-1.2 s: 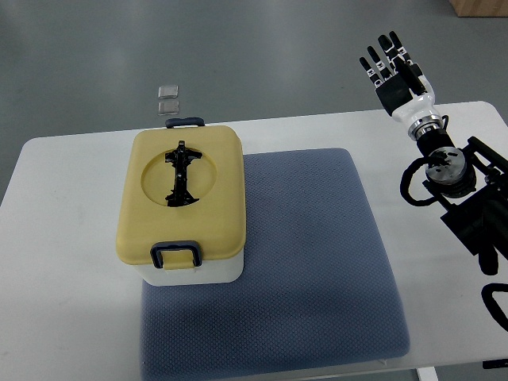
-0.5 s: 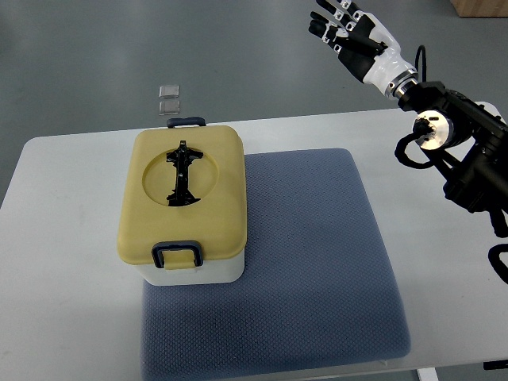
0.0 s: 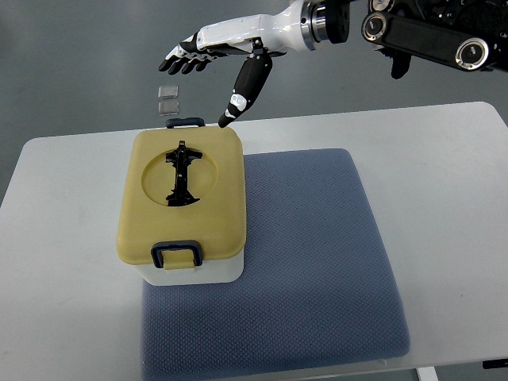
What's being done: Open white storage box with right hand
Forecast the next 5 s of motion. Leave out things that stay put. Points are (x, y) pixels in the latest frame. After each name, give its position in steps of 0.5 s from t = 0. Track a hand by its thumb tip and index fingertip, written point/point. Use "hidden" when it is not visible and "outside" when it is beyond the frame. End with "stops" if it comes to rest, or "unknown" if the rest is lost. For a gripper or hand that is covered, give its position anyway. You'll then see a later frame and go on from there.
yellow lid with black handle: (182, 193) (182, 193) (181, 191) (179, 187) (197, 172) (275, 153) (363, 168) (322, 213) (325, 225) stops
right robot hand: (221, 125)/(162, 68) (205, 151)/(145, 119) (192, 159)/(143, 143) (183, 154)/(152, 149) (203, 134)/(182, 137) (288, 115)/(266, 121) (376, 139)/(355, 144) (342, 185)/(323, 187) (347, 203)/(286, 174) (371, 174)/(319, 141) (386, 118)/(349, 83)

